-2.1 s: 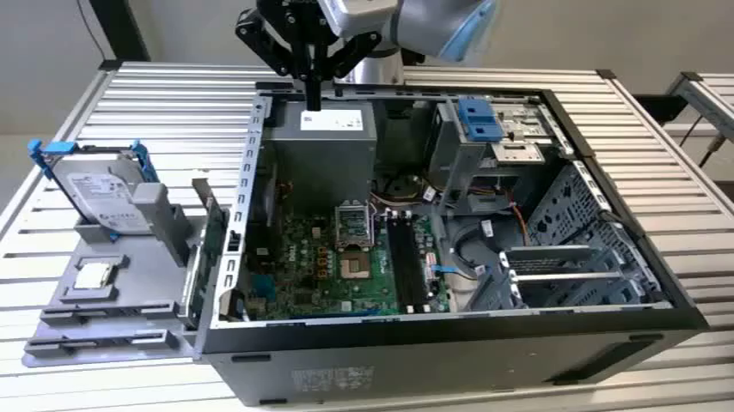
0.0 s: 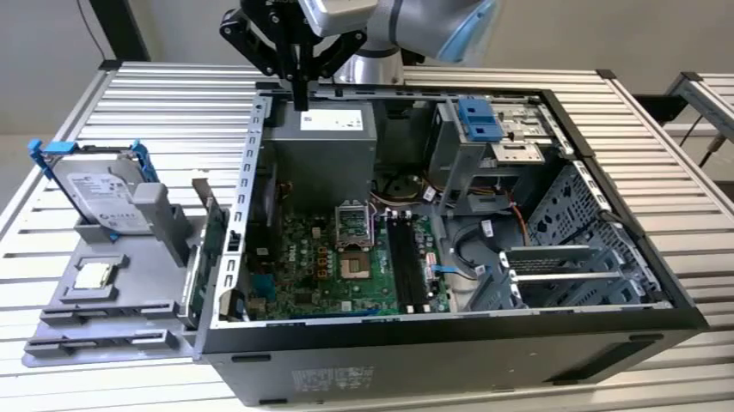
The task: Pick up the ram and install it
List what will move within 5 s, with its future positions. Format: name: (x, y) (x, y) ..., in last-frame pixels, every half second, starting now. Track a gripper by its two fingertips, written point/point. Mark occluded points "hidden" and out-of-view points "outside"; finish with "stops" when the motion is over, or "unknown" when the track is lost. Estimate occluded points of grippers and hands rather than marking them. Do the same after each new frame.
gripper: (302, 108)/(302, 108) (295, 108)/(295, 108) (293, 108)/(293, 108) (291, 108)/(291, 108) (290, 108)/(290, 108) (289, 108)/(289, 108) (285, 108)/(285, 108) (273, 108)/(273, 108) (261, 108)/(261, 108) (246, 108)/(246, 108) (237, 108)/(237, 108)

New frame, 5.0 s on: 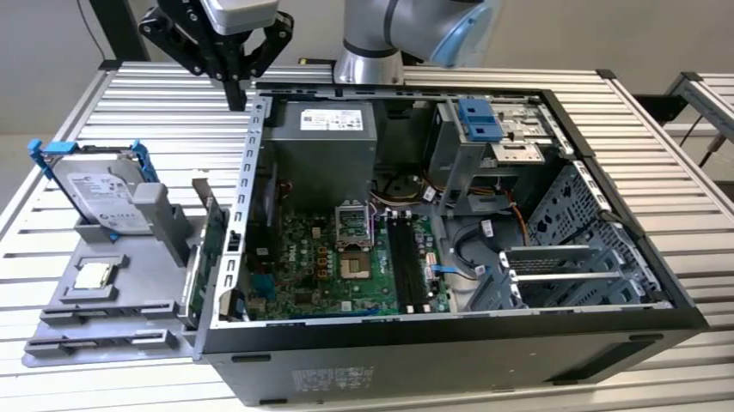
gripper: (237, 108)/(237, 108) (232, 108)/(232, 108) (227, 108)/(227, 108) (222, 108)/(222, 108) (216, 108)/(216, 108) (210, 108)/(210, 108) (204, 108)/(204, 108) (198, 109)/(198, 109) (191, 109)/(191, 109) (180, 109)/(180, 109) (166, 109)/(166, 109)

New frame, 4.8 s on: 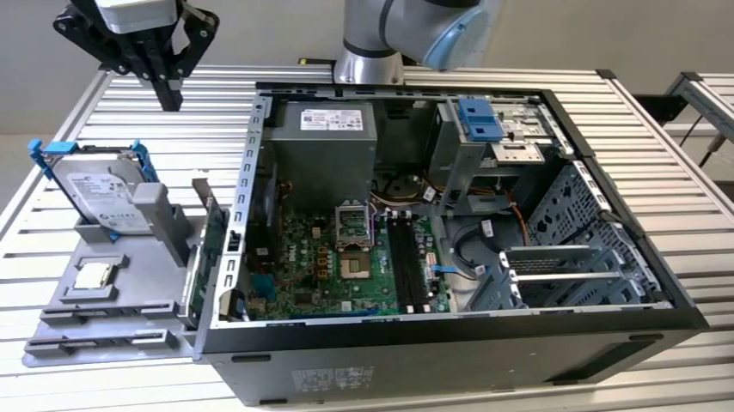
gripper: (172, 109)/(172, 109) (156, 109)/(156, 109) (142, 109)/(142, 109) (127, 110)/(127, 110) (108, 110)/(108, 110) (88, 110)/(88, 110) (72, 110)/(72, 110) (65, 110)/(65, 110) (57, 110)/(57, 110) (54, 110)/(54, 110) (51, 114)/(51, 114)

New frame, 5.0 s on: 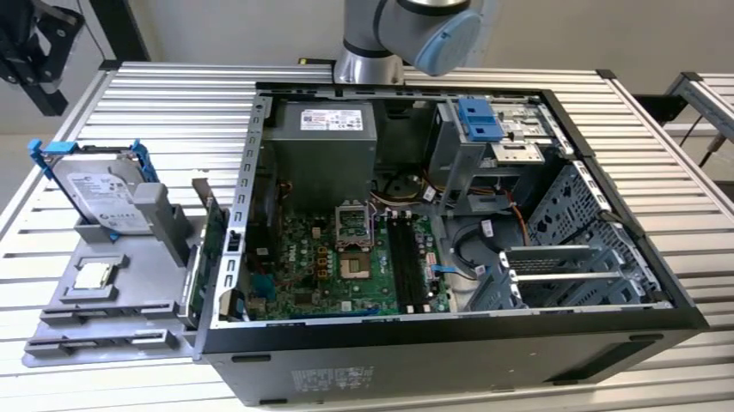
gripper: (51, 114)/(51, 114) (47, 120)/(47, 120) (42, 127)/(42, 127) (36, 134)/(36, 134) (30, 143)/(30, 143) (22, 153)/(22, 153) (14, 163)/(14, 163) (6, 174)/(6, 174) outside outside outside

